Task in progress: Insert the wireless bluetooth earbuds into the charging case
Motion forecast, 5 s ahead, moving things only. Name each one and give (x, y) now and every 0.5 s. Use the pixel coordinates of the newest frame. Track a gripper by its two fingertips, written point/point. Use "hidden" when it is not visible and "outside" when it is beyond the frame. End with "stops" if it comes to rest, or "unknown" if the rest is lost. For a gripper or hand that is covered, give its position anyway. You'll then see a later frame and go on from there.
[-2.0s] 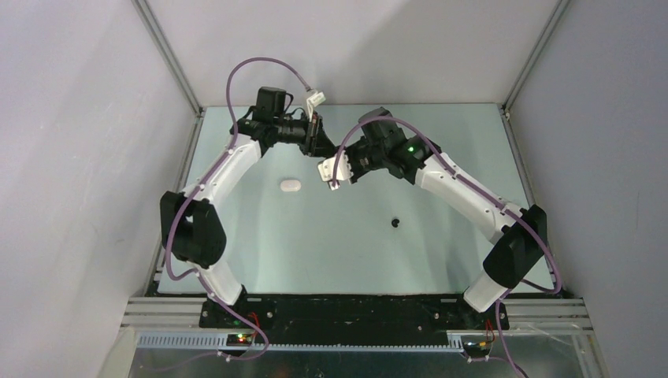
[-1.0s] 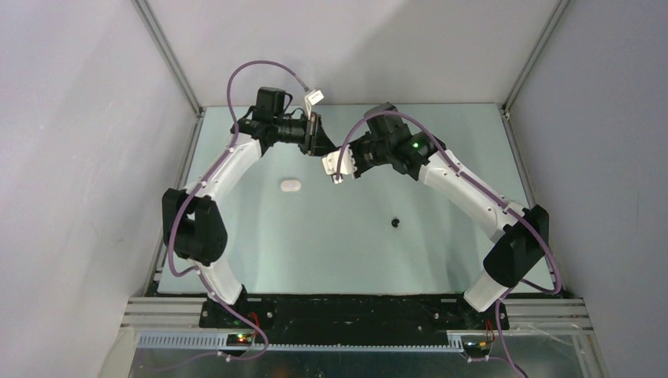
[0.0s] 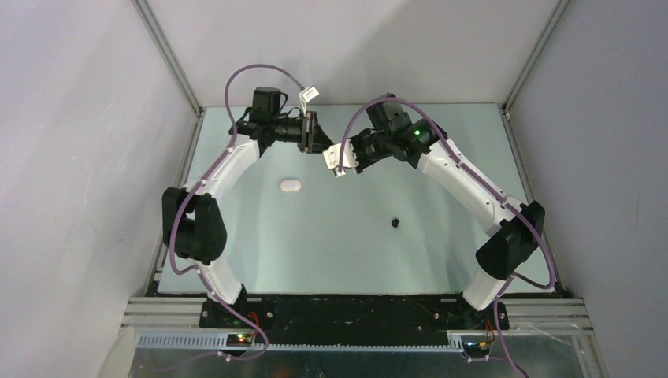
robot's left gripper: (339, 151)/(340, 151) (340, 151)/(341, 151) (340, 152)/(342, 153) (340, 153)/(341, 154) (340, 152)/(342, 154) (340, 151)/(342, 153) (338, 151)/(339, 153) (337, 152)/(339, 155) (336, 152)/(337, 155) (331, 147)/(334, 153) (326, 143)/(331, 149)
robot's right gripper: (344, 155)/(344, 155) (344, 157)/(344, 157) (343, 159)/(343, 159) (342, 159)/(342, 159) (344, 161)/(341, 152) (361, 162)/(360, 148) (346, 142)/(347, 134) (338, 153)/(338, 145) (337, 152)/(337, 147) (337, 149)/(337, 149) (336, 154)/(336, 154)

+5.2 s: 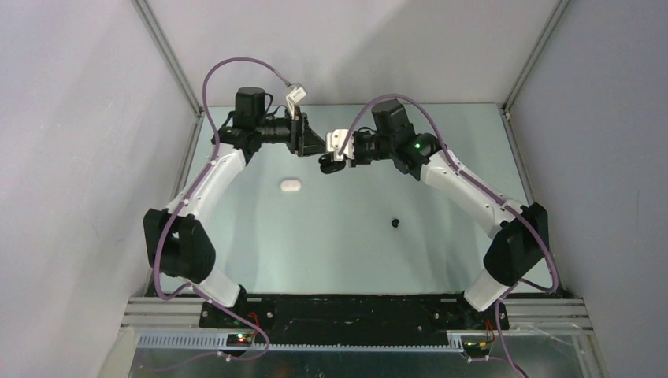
black charging case: (332, 163) (330, 160) (330, 160) (330, 160) (325, 152) (319, 141) (315, 146) (311, 154) (308, 158) stops
robot's left gripper: (325, 143)/(330, 148) (326, 146)/(330, 150) (326, 147)/(329, 150) (328, 149)/(329, 150) (326, 146)/(326, 147) (313, 132)/(314, 133) (312, 137)/(312, 138) (308, 147)/(308, 149) (305, 150)/(306, 151) stops
robot's right gripper: (336, 152)/(336, 152) (333, 146)/(333, 146) (333, 147)/(333, 147) (333, 147)/(333, 147) (333, 141)/(333, 139) (367, 111)/(370, 103) (400, 201)/(401, 193) (395, 214)/(391, 207) (392, 215)/(388, 209) stops

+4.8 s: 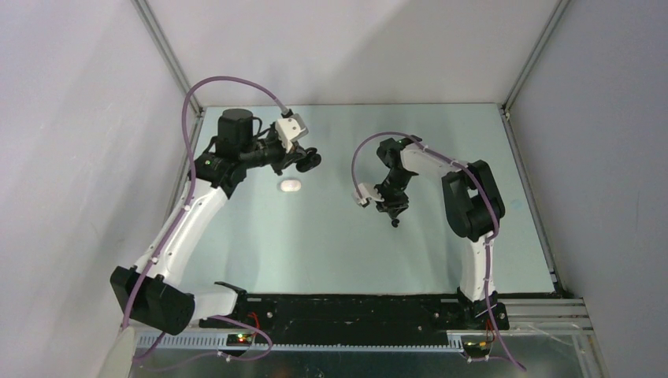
black charging case: (308, 160) (308, 161) (308, 161) (308, 161) (311, 163) (318, 163) (331, 149) (332, 150) (332, 150) hidden hidden
black earbud: (396, 222) (396, 223) (397, 223) (398, 224) (396, 215) (389, 193) hidden hidden hidden hidden hidden
robot's left gripper: (305, 152)/(306, 153) (305, 153)/(306, 154) (305, 153)/(306, 154) (306, 153)/(306, 154) (307, 156)/(307, 157) (317, 154)/(318, 155) (331, 142)/(331, 143) stops
robot's right gripper: (392, 219)/(388, 213) (392, 220)/(388, 215) (395, 222)/(392, 218) (396, 223)/(394, 220) (400, 224)/(400, 223) (383, 179)/(383, 179) (344, 152)/(344, 152) (333, 150)/(333, 149) (331, 154)/(331, 153) stops

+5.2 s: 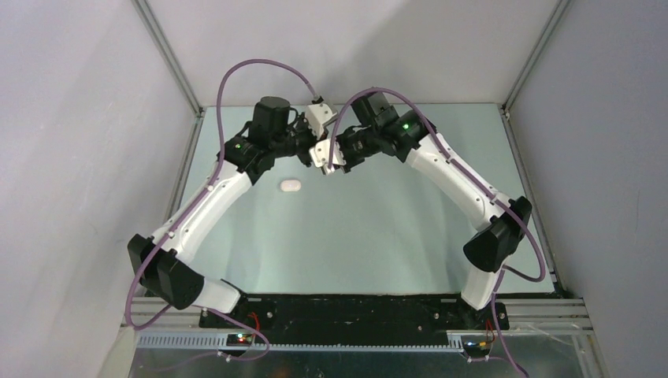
black charging case: hidden hidden (333, 159) (333, 163) (335, 179) (342, 204) stops
robot's left gripper: (331, 147)/(332, 148) (332, 149)/(333, 150) (331, 150)/(332, 151) (331, 153)/(332, 154) (336, 173)/(337, 174) (345, 195)/(346, 198) (327, 149)/(337, 161) (268, 111)/(296, 127) (249, 135)/(279, 140) (259, 136)/(287, 143) (261, 137)/(288, 143)
robot's right gripper: (328, 160)/(327, 158) (330, 163)/(328, 156) (344, 157)/(343, 148) (358, 164)/(361, 149) (359, 167)/(362, 156) (368, 172)/(372, 163) (369, 179)/(373, 170) (377, 129)/(398, 115) (395, 116)/(424, 109) (368, 129)/(395, 116) (378, 122)/(404, 113)

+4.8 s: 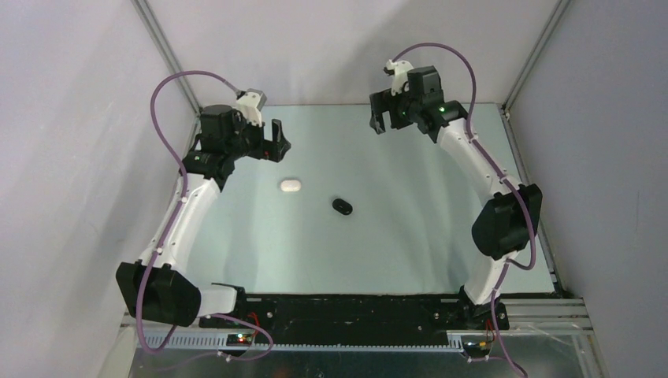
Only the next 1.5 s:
robot's left gripper: (262, 137)/(289, 144) (258, 137)/(286, 141) (256, 131)/(284, 134) (195, 73)/(232, 75)
robot's right gripper: (371, 124)/(397, 114) (381, 123)/(408, 115) (392, 129)/(419, 123) (423, 71)/(455, 68)

